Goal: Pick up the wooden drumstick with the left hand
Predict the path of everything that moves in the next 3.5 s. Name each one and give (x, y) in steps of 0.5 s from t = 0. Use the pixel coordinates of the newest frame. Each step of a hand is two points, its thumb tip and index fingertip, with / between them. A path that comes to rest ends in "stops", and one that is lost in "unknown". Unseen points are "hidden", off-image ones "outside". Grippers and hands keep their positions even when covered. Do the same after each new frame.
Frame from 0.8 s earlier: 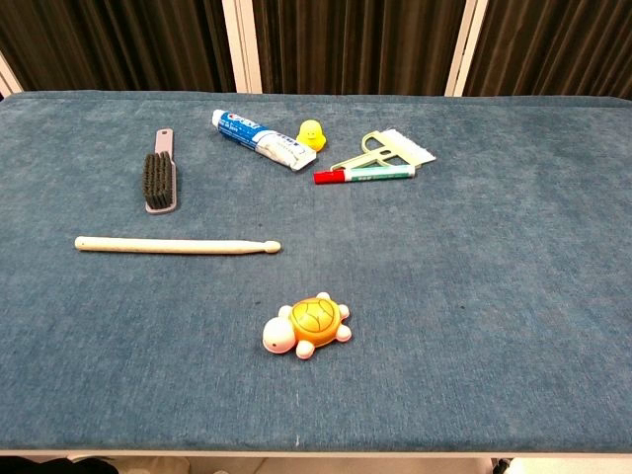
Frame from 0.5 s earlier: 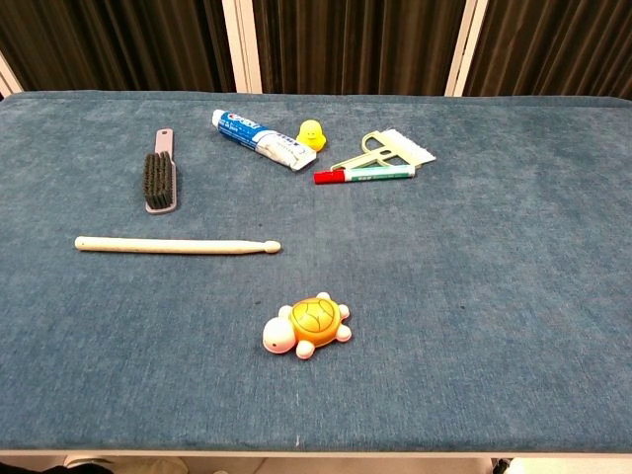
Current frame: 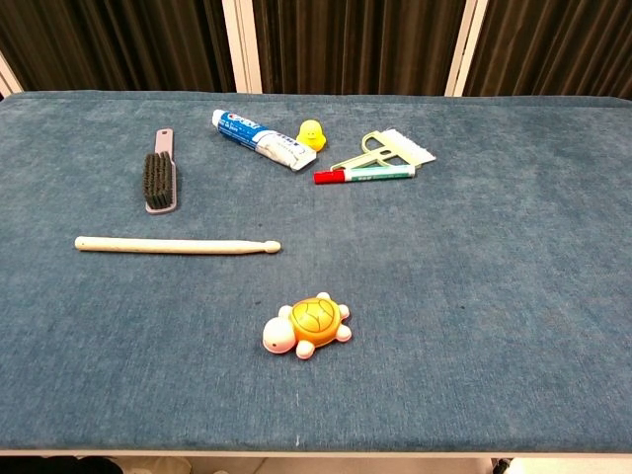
left robot hand: outside (30, 231)/(73, 151) (70, 244)/(109, 177) (125, 259)/(155, 216) (151, 257)/(172, 230) (165, 255)/(178, 236) (170, 254)/(179, 240) (165, 251)/(173, 238)

